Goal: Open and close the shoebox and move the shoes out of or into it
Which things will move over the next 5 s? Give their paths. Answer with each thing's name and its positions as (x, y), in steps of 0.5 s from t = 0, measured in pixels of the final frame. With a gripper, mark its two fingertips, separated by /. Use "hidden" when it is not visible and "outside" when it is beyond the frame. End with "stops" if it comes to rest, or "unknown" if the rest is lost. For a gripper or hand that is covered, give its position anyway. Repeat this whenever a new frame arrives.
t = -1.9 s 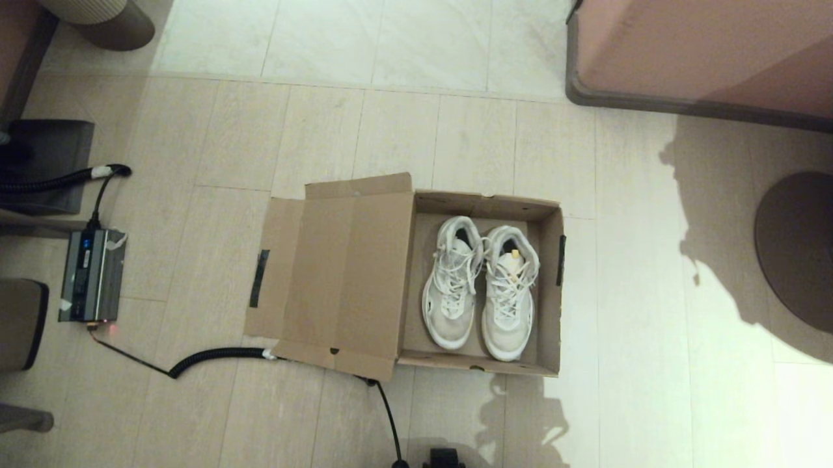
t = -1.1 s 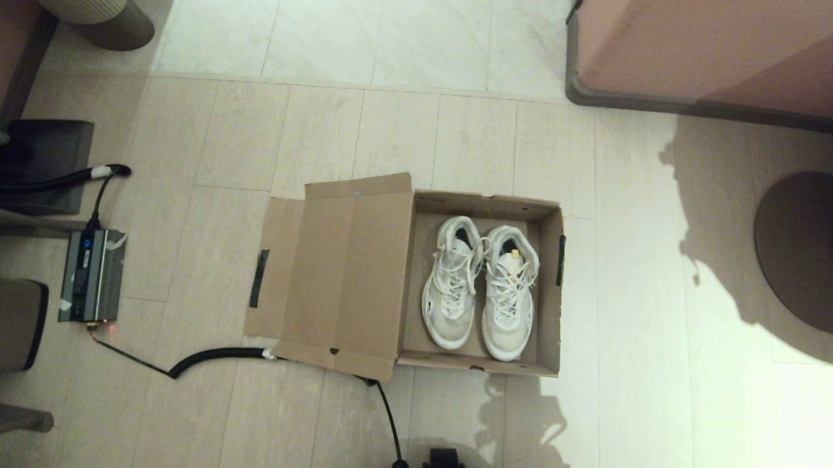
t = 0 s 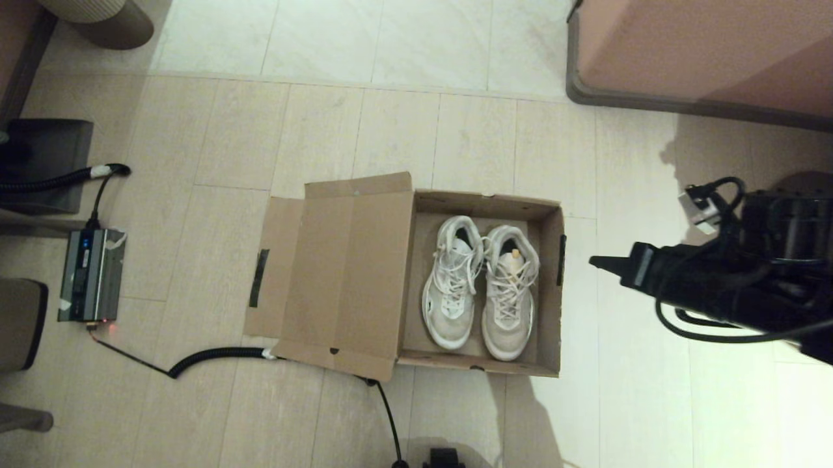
white sneaker: (452, 283) (452, 283) (452, 283) (452, 283) (453, 283) (458, 278) (470, 252) (490, 202) (563, 144) (653, 168) (651, 212)
white sneaker: (509, 292) (509, 292) (509, 292) (509, 292) (509, 292) (510, 286) (519, 257) (547, 211) (632, 158) (731, 177) (721, 221)
robot's right gripper: (594, 258)/(595, 259) (500, 252)/(526, 258) (472, 252)/(513, 254) (457, 249)/(501, 252) (462, 250)/(496, 253) (478, 251)/(489, 251) (492, 220)/(503, 221) (513, 165)/(526, 167) (616, 88)/(632, 92) (723, 101)/(740, 103) (703, 173)/(718, 174)

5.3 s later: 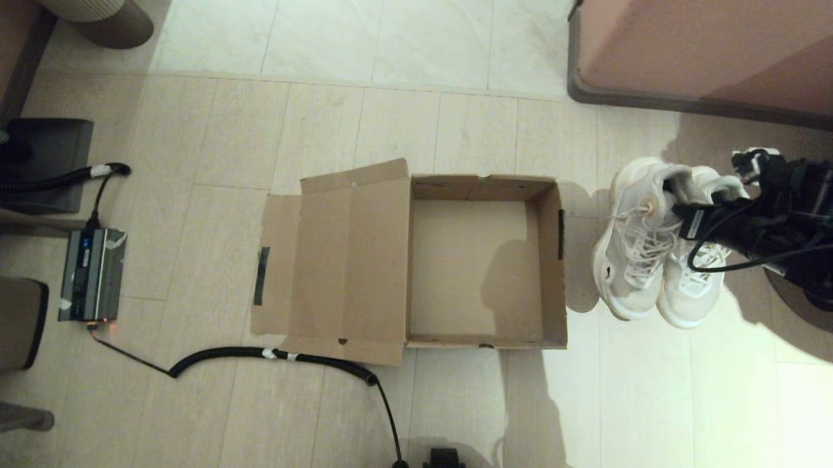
white sneaker: (638, 238) (619, 263) (607, 259) stops
white sneaker: (700, 247) (673, 273) (664, 267) stops
robot's left gripper: outside outside outside outside outside outside outside outside outside outside (123, 288)/(125, 286)
robot's right gripper: (684, 204)/(697, 204) (662, 236)/(673, 237) (650, 237)/(683, 241) (662, 212)/(713, 218) (742, 200)/(782, 204) outside outside outside outside outside outside

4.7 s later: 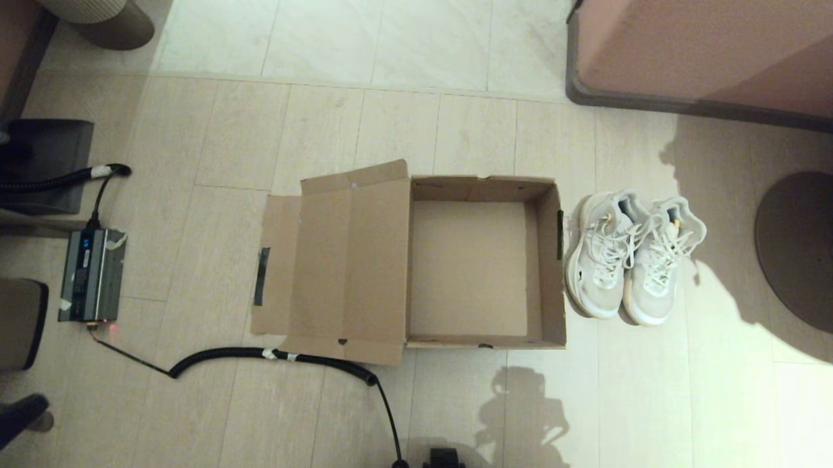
robot's left gripper: (9, 363)/(11, 362) (169, 290)/(170, 289) (181, 323)/(183, 322) (179, 303)/(181, 302) (161, 271)/(162, 270) (172, 288)/(184, 279) (204, 283)/(226, 270) (227, 268)/(251, 254) (235, 268)/(261, 257) (246, 270)/(271, 258) (257, 268)/(271, 261)

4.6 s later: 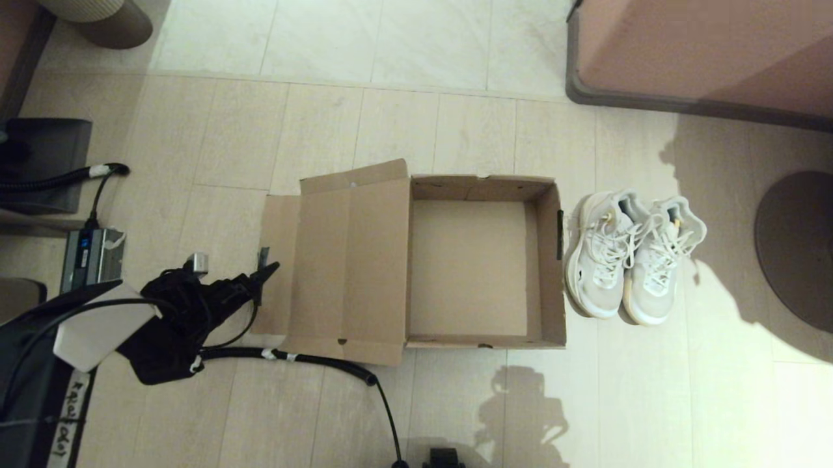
brown cardboard shoebox: (410, 263) (416, 262) (423, 261) (427, 260) (427, 260) (427, 260) (427, 260) (427, 260) (428, 260) stops
robot's left gripper: (248, 270)/(273, 259) (258, 267)/(270, 262) (262, 269)/(263, 268) (254, 269)/(255, 268) (240, 262)/(242, 261) (238, 270)/(247, 260) (252, 279)/(263, 267) (266, 283)/(279, 270) (274, 286)/(287, 274) (279, 287)/(286, 280) (282, 286)/(282, 286)

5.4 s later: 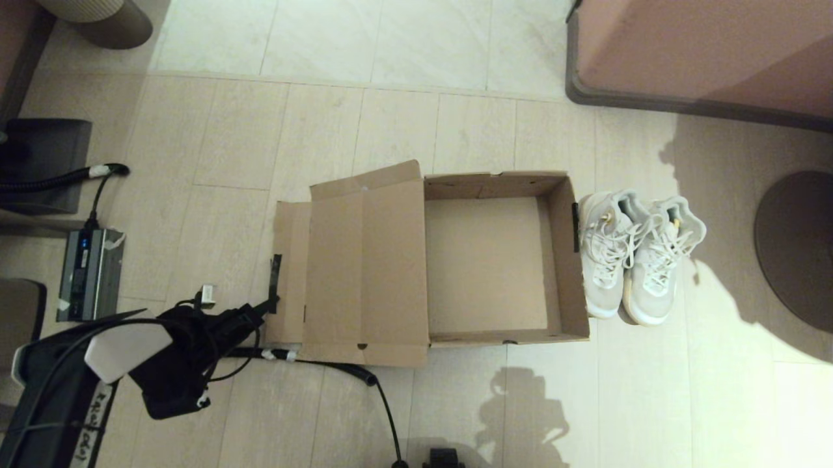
brown cardboard shoebox: (428, 261) (426, 254) (426, 250) (421, 243) (391, 234) (381, 225) (391, 224) (379, 221) (376, 217) (365, 209) (341, 198)
robot's left gripper: (273, 294)/(274, 294) (263, 274)/(264, 274) (257, 256)/(258, 256) (250, 239)/(251, 239) (209, 225)/(211, 225) (201, 208)/(203, 208) (214, 209)/(215, 209) (197, 208)/(199, 208) (193, 199)/(195, 199) (185, 185)/(187, 185) (162, 150)/(164, 151)
robot's right gripper: outside outside outside outside (697, 262)/(699, 263) (602, 277)/(604, 277) (567, 286)/(569, 287) (560, 285)/(561, 285) (551, 283)/(552, 283) (550, 283)/(552, 284) (534, 278)/(536, 279)

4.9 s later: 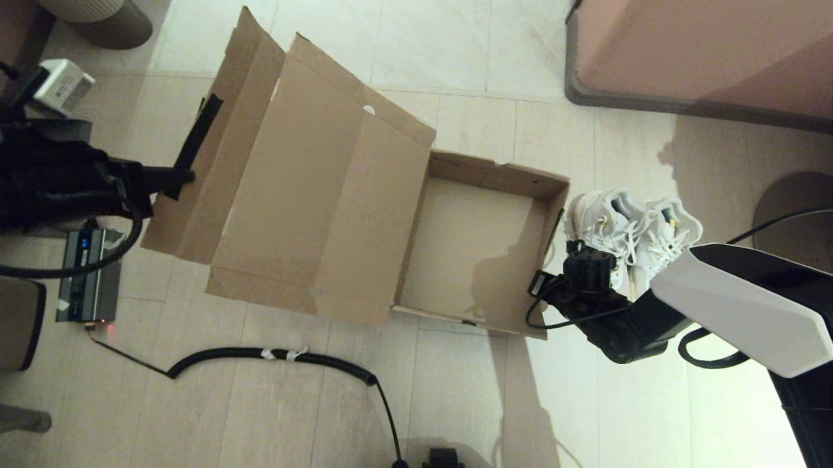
brown cardboard shoebox: (351, 202) (312, 188) (288, 181) (288, 181) (304, 187) (320, 192) (376, 226) (383, 231) stops
robot's left gripper: (171, 159)/(174, 159) (130, 141)/(132, 142) (112, 139)/(115, 140) (128, 135)/(131, 136) (145, 138)/(149, 139) (137, 127)/(176, 135) (134, 130)/(188, 136) (161, 166)/(212, 150) (195, 193)/(230, 166) (240, 209)/(259, 187) (284, 215)/(284, 214)
robot's right gripper: (542, 279)/(543, 280) (509, 277)/(510, 277) (484, 266)/(486, 266) (453, 263)/(454, 263) (441, 262)/(442, 262) (442, 265)/(443, 265) (508, 249)/(510, 250) (655, 209)/(656, 210) (656, 192)/(658, 193) (632, 200)/(633, 201) (621, 205)/(623, 206)

